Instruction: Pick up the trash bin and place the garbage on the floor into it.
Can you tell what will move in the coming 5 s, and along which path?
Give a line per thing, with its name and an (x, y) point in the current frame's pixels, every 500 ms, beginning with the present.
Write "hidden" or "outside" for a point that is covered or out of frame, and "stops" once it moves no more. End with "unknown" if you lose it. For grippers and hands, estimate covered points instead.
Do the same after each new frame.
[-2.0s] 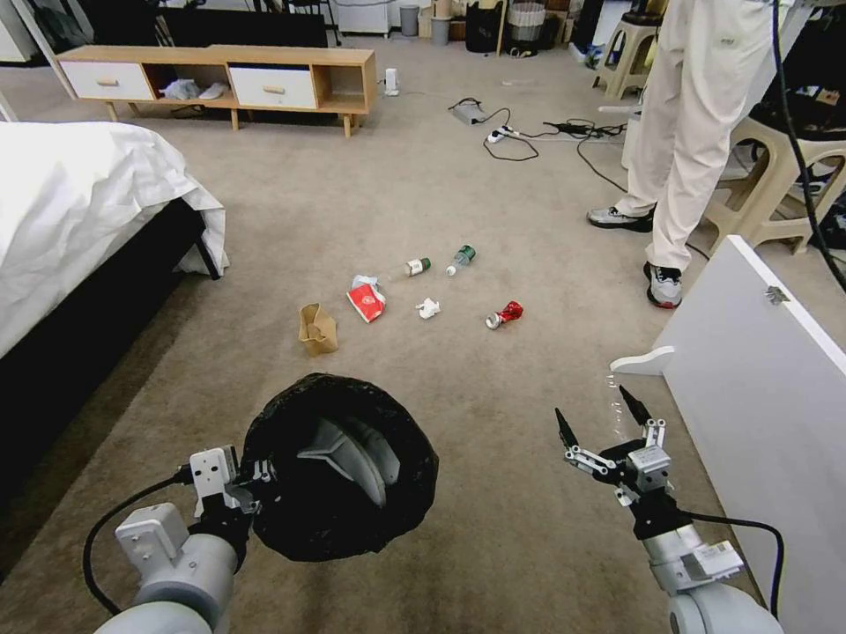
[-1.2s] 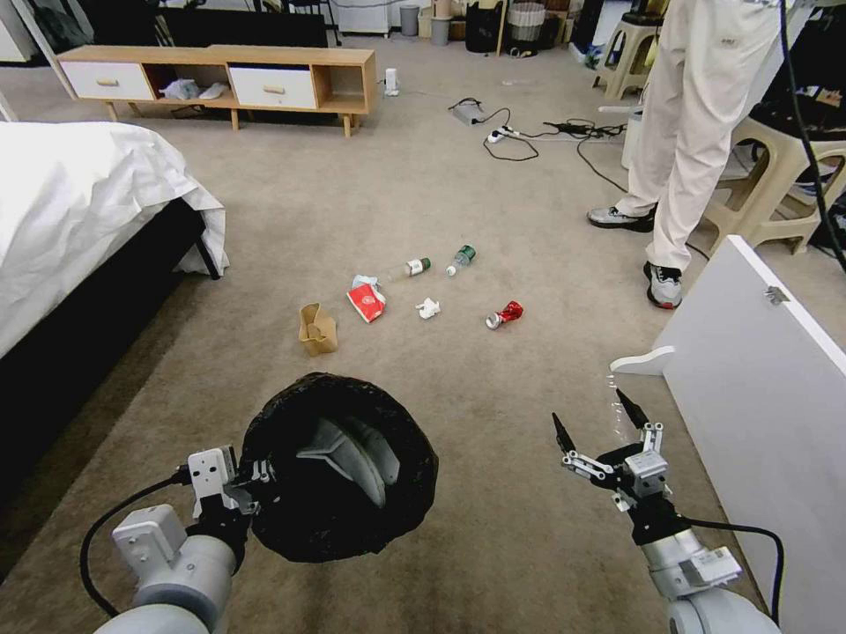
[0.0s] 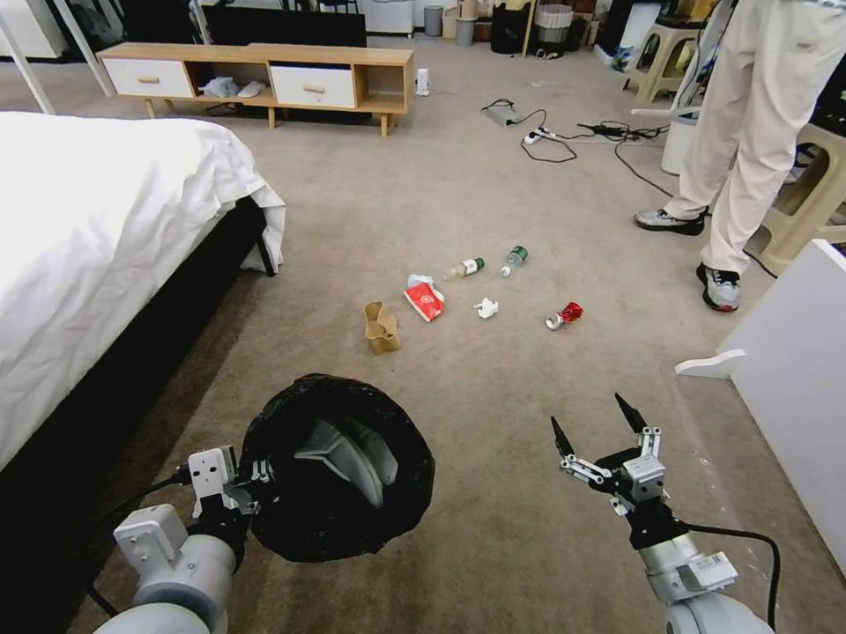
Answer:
brown paper bag: (381, 328) (377, 329) (377, 329) (375, 335) (372, 352) (372, 369) (371, 374) hidden hidden hidden hidden

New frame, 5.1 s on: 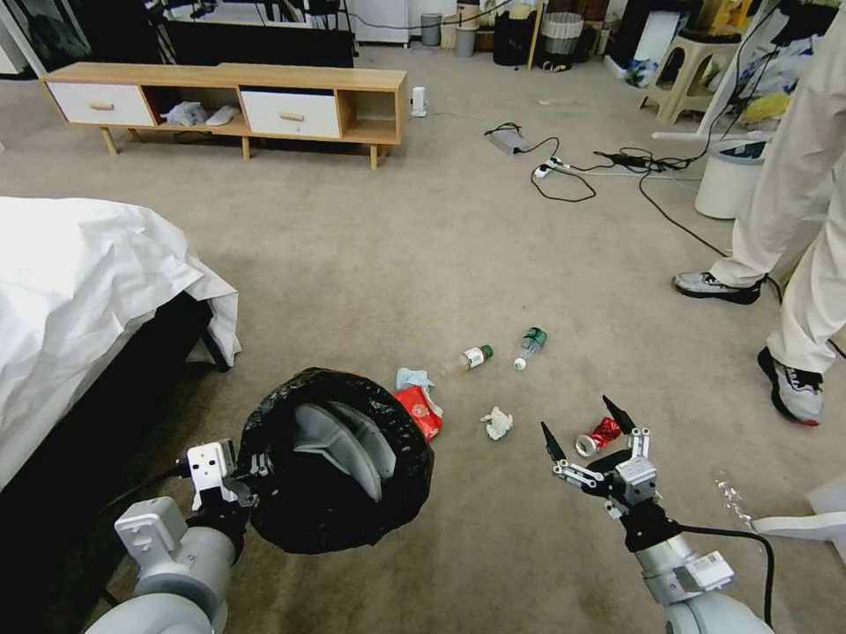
trash bin with black liner: (336, 461) (335, 459) (334, 458) (333, 457) (333, 457) (336, 460) (332, 458) (322, 460) (319, 459) stops
brown paper bag: hidden hidden hidden hidden hidden hidden (399, 489) (399, 489) (408, 487) (418, 486) (427, 485)
robot's left gripper: (264, 445) (264, 444) (264, 443) (267, 444) (263, 443) (266, 445) (261, 444) (251, 445) (246, 445) stops
robot's right gripper: (581, 424) (583, 421) (582, 422) (582, 422) (581, 423) (574, 423) (565, 419) (552, 408) (539, 408) (528, 414) (514, 416)

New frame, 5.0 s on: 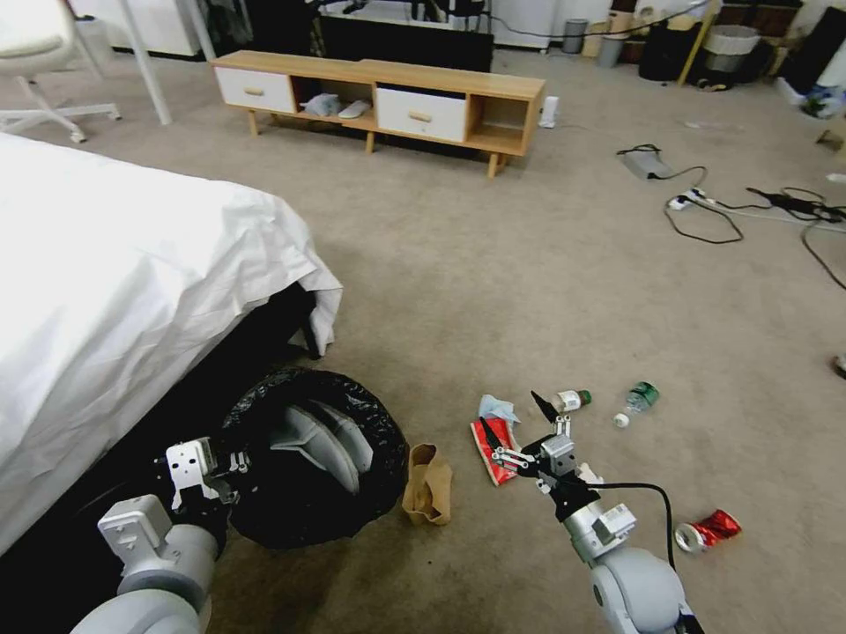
trash bin with black liner: (313, 457) (310, 456) (307, 455) (298, 450) (277, 444) (279, 444) (291, 446) (290, 445) (287, 444) stops
robot's left gripper: (242, 444) (234, 440) (235, 441) (231, 440) (212, 434) (204, 432) (222, 436) (220, 436) (216, 434) stops
robot's right gripper: (514, 416) (502, 421) (501, 433) (485, 422) (452, 416) (439, 428) (442, 447) (444, 465) (444, 481) (430, 478) (456, 483)

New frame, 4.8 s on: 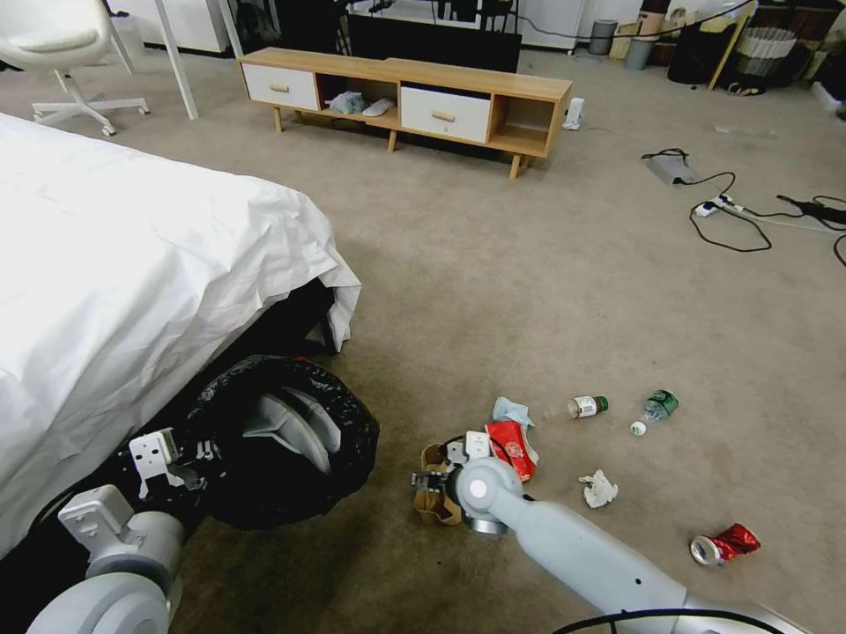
brown paper bag: (439, 486) (439, 486) (439, 486) (439, 486) (439, 486) (439, 486) (439, 486) (442, 486) (445, 487) (451, 488) (467, 483)
robot's right gripper: (437, 480) (475, 485) (459, 486) (449, 483) (428, 477) (429, 479) (443, 483) (447, 483) (444, 484) (442, 483) (451, 480)

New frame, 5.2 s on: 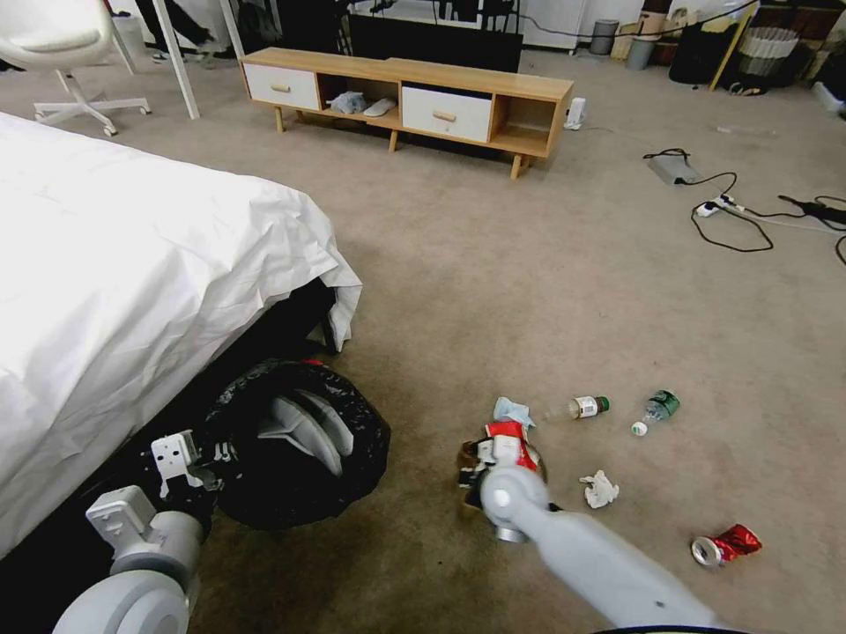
trash bin with black liner: (297, 444) (316, 454) (344, 462) (367, 464) (389, 466) (412, 468) (419, 475) stops
brown paper bag: (480, 478) (533, 464) (607, 431) (566, 419) (526, 408) (485, 396) (472, 404) (467, 413) (464, 410) (460, 405) (442, 402)
robot's left gripper: (226, 434) (248, 442) (280, 446) (302, 449) (317, 448) (344, 443) (356, 446) stops
robot's right gripper: (465, 475) (526, 458) (600, 423) (574, 364) (528, 360) (488, 394) (473, 413) (459, 427) (472, 416) (480, 395) (440, 414)

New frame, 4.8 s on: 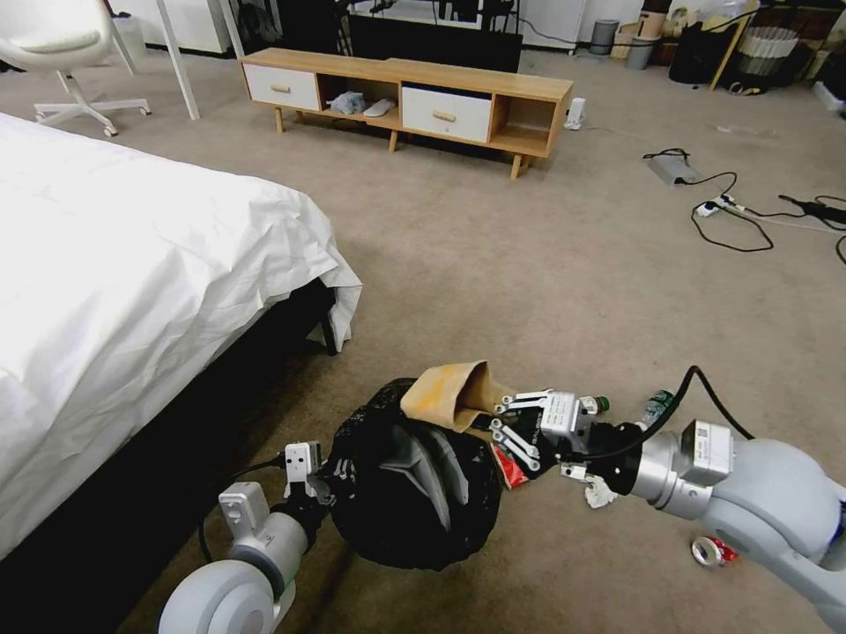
trash bin with black liner: (415, 474) (420, 475) (415, 464) (406, 453) (401, 444) (406, 442) (410, 445) (412, 448) (411, 449) (383, 450) (404, 464)
brown paper bag: (457, 402) (422, 401) (396, 401) (379, 425) (384, 431) (387, 435) (381, 448) (382, 449) (381, 450) (362, 457) (378, 462)
robot's left gripper: (354, 452) (359, 450) (355, 440) (347, 434) (347, 426) (349, 424) (349, 427) (350, 429) (349, 431) (323, 429) (341, 445)
robot's right gripper: (461, 412) (432, 413) (400, 408) (385, 436) (390, 440) (393, 440) (418, 442) (433, 448) (442, 436) (508, 379) (546, 381)

